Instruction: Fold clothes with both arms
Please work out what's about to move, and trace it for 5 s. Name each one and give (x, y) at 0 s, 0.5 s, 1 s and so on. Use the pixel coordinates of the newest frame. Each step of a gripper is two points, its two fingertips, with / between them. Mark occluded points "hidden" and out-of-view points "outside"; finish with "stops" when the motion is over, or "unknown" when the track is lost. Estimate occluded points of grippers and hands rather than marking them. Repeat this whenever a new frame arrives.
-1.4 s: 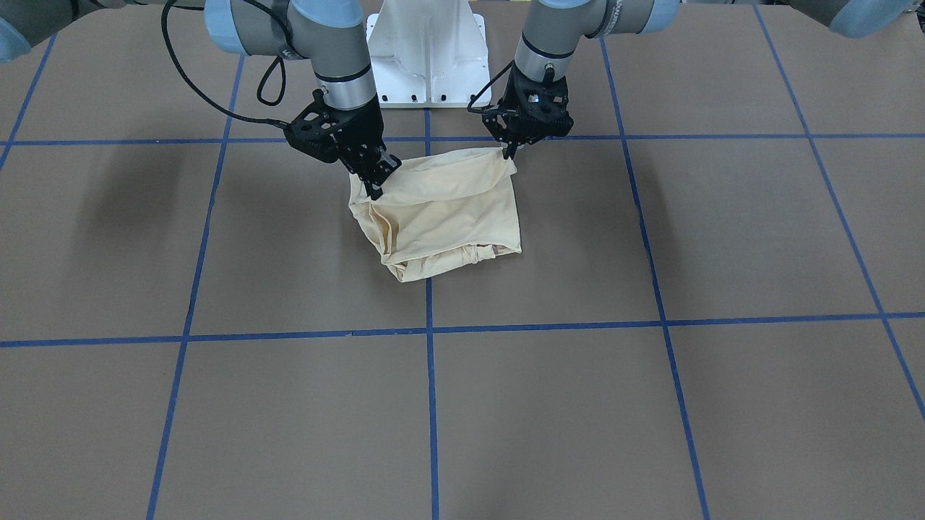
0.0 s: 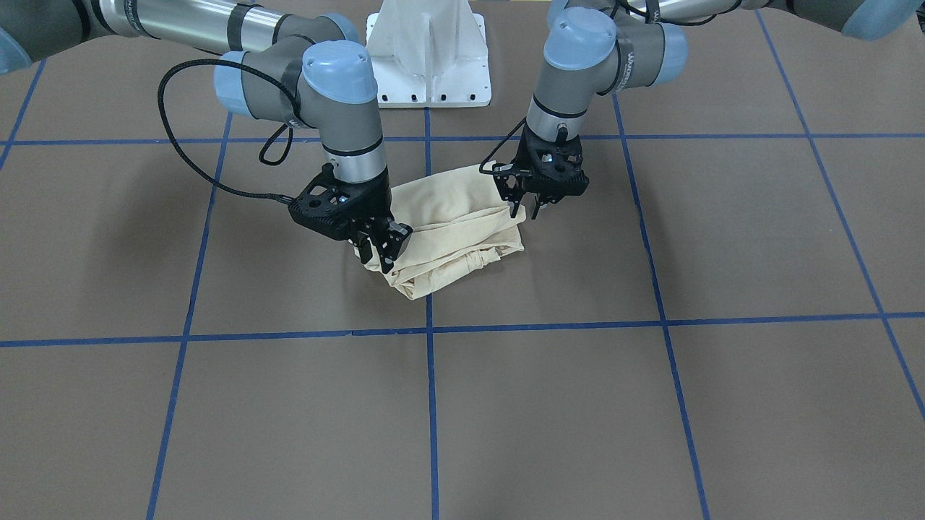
robot's left gripper: (539, 222)/(515, 220) (590, 240)/(538, 224) (598, 244)/(546, 226) stops
robot's right gripper: (388, 273)/(364, 262) (414, 251)/(369, 234) (425, 217)/(377, 213) (434, 211)/(386, 215) (442, 228)/(394, 231) (459, 279)/(408, 282) (472, 309)/(417, 311) (468, 280)/(413, 280) (455, 231)/(404, 227) (454, 259)/(404, 257) (462, 321)/(410, 318)

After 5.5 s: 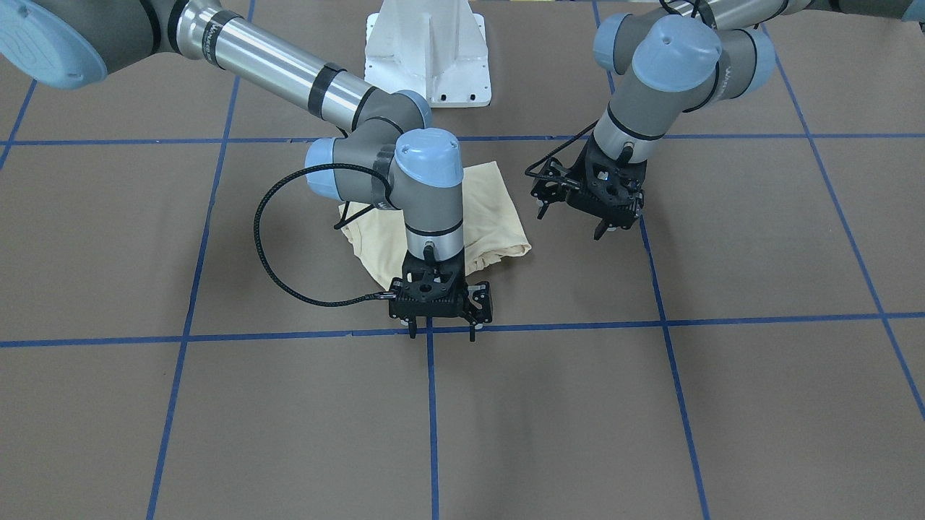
robot's left gripper: (595, 237)/(543, 217) (606, 236)/(554, 217) (646, 232)/(593, 211) (703, 238)/(649, 212) (822, 225)/(764, 200) outside outside outside outside outside outside
robot's right gripper: (469, 338)/(415, 335) (386, 312)/(328, 307) (180, 259)/(114, 265) outside outside outside outside stops

